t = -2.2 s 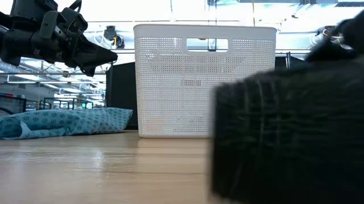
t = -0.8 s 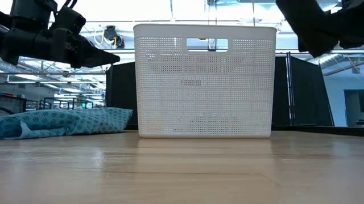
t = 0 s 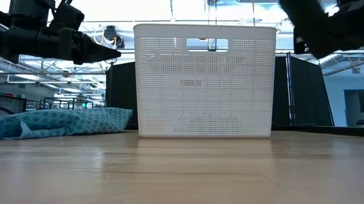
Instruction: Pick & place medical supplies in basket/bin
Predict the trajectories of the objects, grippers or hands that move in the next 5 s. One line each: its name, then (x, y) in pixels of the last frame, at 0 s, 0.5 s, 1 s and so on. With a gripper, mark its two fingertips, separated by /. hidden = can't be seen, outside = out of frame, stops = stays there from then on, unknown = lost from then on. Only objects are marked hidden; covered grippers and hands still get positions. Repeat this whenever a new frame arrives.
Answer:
black fabric brace: (309, 23) (304, 12) hidden (204, 6) (196, 47) (193, 88) (195, 106) (197, 111) (193, 116) (193, 123) (193, 124)
robot's left gripper: (122, 53)/(122, 53) (122, 53)/(122, 53) (122, 52)/(122, 52) (123, 54)/(123, 54) (123, 56)/(123, 56) (123, 60)/(123, 60) stops
robot's right gripper: (316, 28)/(303, 33) (306, 21)/(295, 26) outside outside/(206, 1) (194, 77)/(193, 79) (191, 104)/(187, 104) (194, 125)/(190, 124) (190, 130)/(186, 128) (182, 127)/(178, 125) (185, 136)/(179, 133) (186, 116)/(178, 111)

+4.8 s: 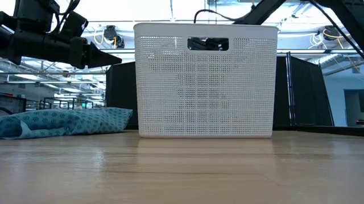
robot's left gripper: (123, 60)/(123, 60) (123, 60)/(123, 60) (123, 63)/(123, 63) (123, 63)/(123, 63) (123, 63)/(123, 63) (123, 63)/(123, 62) (124, 52)/(124, 52) (116, 46)/(116, 46) (99, 45)/(99, 45) (96, 51)/(96, 51) (98, 52)/(97, 52)
robot's right gripper: (187, 133)/(178, 128) (188, 85)/(183, 81) (206, 23)/(205, 23) outside (267, 36)/(267, 36) (275, 44)/(275, 44) (284, 24)/(284, 24) (290, 23)/(290, 23) (291, 35)/(291, 35) (288, 45)/(288, 45) (288, 39)/(288, 39)

